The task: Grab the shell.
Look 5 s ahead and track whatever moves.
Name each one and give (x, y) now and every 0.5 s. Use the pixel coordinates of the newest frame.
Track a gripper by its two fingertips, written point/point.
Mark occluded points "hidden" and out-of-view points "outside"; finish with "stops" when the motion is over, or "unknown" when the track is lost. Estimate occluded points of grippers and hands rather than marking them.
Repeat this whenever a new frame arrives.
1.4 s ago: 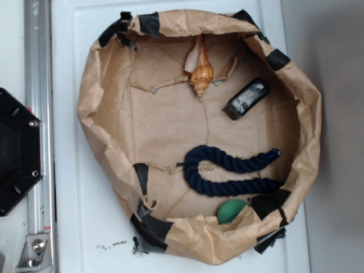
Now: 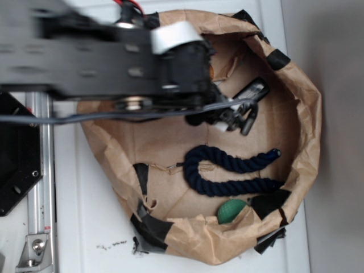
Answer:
black rectangular box: (246, 98) (253, 95) (253, 91) (251, 88) (246, 81) (243, 77) (245, 76) (247, 73) (248, 71) (246, 69) (243, 68)
black robot gripper: (192, 118)/(173, 77) (223, 110)/(201, 71) (238, 108)/(217, 69) (242, 108)/(221, 68) (212, 98)/(190, 58) (191, 98)/(171, 57) (199, 100)/(178, 60) (211, 96)/(189, 57) (214, 90)/(192, 52) (202, 78)/(185, 42) (198, 65)/(189, 32)

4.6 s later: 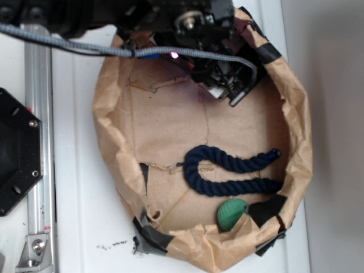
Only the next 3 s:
orange spiral seashell: (198, 67) (195, 65) (193, 67) (191, 72) (192, 74) (190, 75) (182, 76)
black robot gripper: (200, 76)/(184, 40) (198, 68)/(191, 34) (195, 80)/(196, 46) (187, 89)/(195, 54) (188, 89)/(194, 63) (186, 90)/(192, 64) (177, 91)/(186, 65)

